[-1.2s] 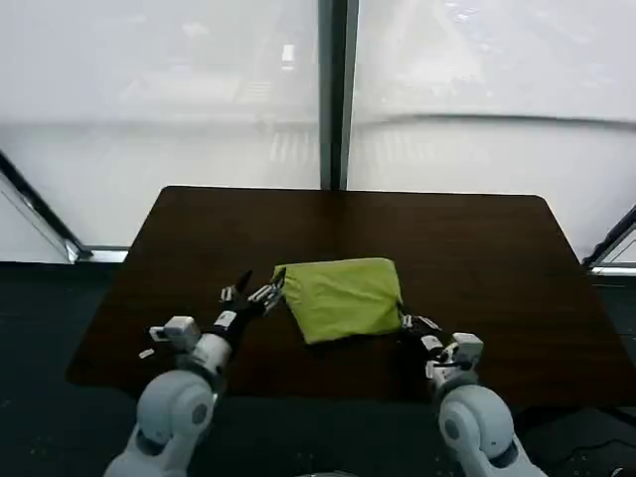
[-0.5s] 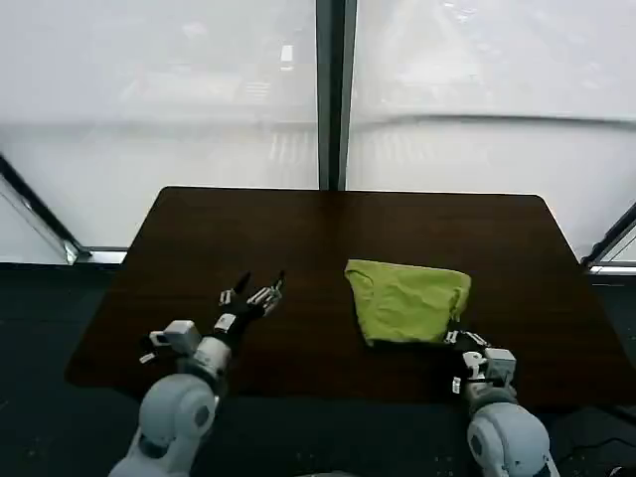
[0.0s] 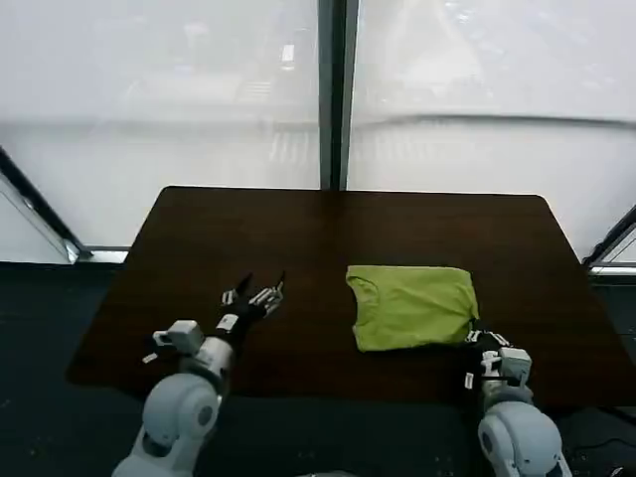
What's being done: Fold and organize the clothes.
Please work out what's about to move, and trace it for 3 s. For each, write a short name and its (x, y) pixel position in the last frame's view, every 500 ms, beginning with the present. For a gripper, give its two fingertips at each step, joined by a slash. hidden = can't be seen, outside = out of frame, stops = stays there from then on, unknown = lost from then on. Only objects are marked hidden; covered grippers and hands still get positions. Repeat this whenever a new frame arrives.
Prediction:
folded lime green shirt: (411, 306) (427, 309) stops
left gripper: (251, 273)/(284, 271) (252, 275)/(285, 273) (209, 292)/(248, 293) (170, 313)/(213, 316) (153, 345)/(197, 347) (152, 353)/(197, 358) (152, 360)/(197, 367)
right gripper: (471, 319)/(475, 318) (483, 315)/(487, 314) (488, 316)/(521, 313) (490, 326)/(546, 323) (480, 364)/(533, 367) (478, 362)/(531, 366) (476, 361)/(530, 365)

